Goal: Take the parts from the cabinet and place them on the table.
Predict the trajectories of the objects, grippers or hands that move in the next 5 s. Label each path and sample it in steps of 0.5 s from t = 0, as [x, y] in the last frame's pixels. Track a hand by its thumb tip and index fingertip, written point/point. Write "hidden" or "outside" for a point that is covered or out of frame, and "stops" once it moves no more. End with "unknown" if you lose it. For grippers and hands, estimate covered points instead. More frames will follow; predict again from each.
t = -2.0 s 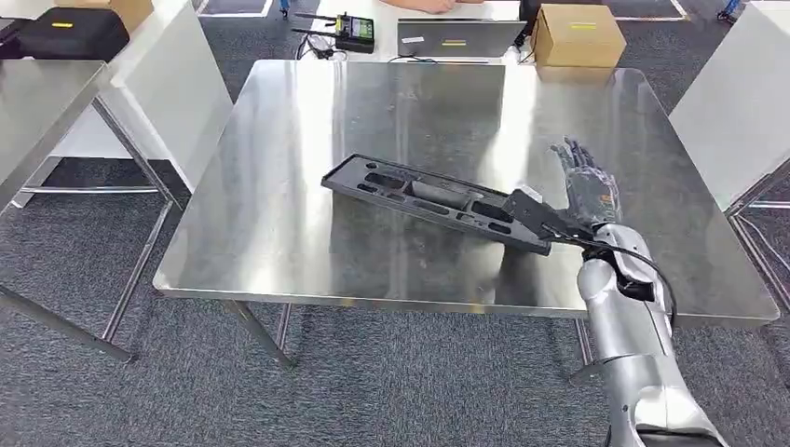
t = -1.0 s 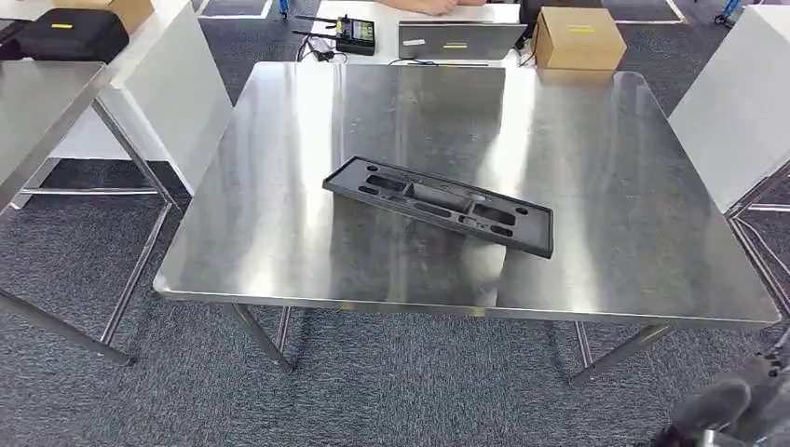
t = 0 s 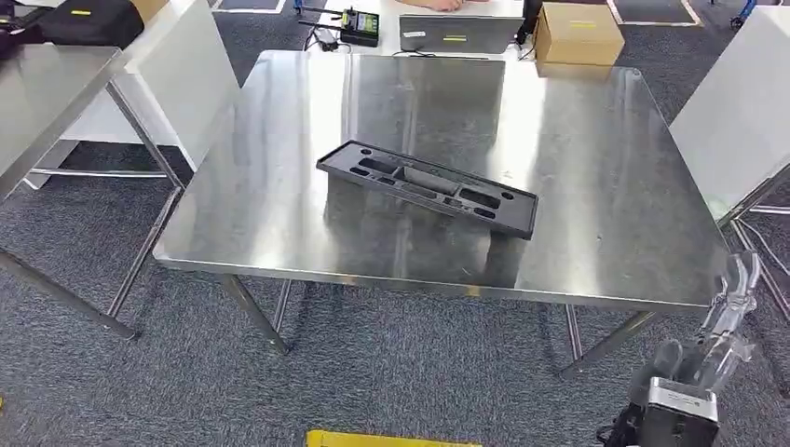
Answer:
human hand: outside outside outside outside outside outside outside [778, 443]/[764, 428] [778, 435]/[761, 419] [778, 425]/[756, 406] [778, 415]/[752, 394]

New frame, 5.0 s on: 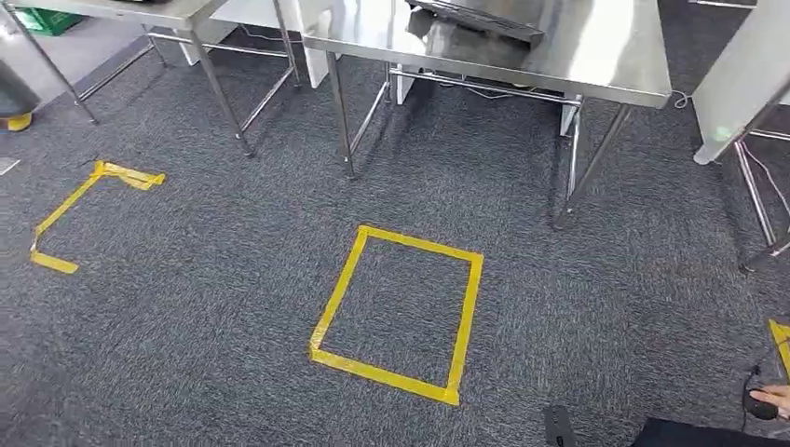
second humanoid's left hand: outside outside outside [0, 248]/[2, 267] [59, 193]/[68, 217] [154, 147]/[158, 169] [204, 136]/[207, 157] [227, 130]/[226, 148] [226, 131]/[225, 150] [230, 131]/[228, 151] [237, 132]/[235, 151]

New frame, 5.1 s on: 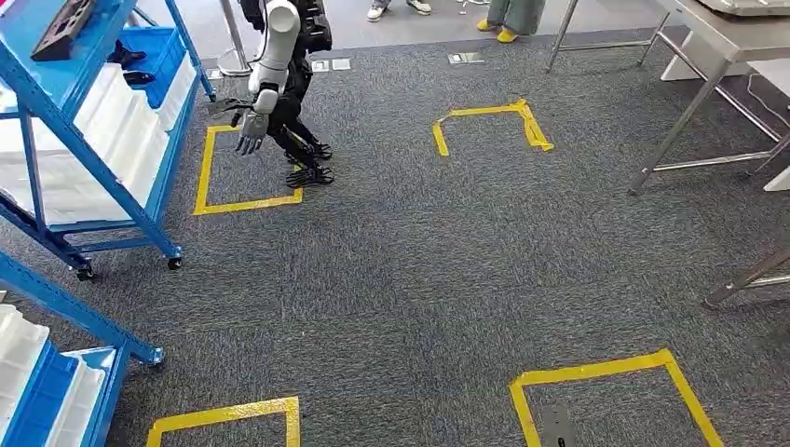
second humanoid's left hand: [238, 132]/[236, 151] [233, 138]/[232, 157] [236, 148]/[234, 168] [222, 165]/[221, 188] [267, 169]/[267, 190] [318, 165]/[317, 186] [374, 165]/[372, 184] [431, 172]/[427, 190] [507, 191]/[497, 206] [558, 213]/[549, 229] [627, 259]/[615, 270]
second humanoid's right hand: outside outside outside outside outside outside outside outside outside [609, 30]/[610, 2] [705, 66]/[702, 32]

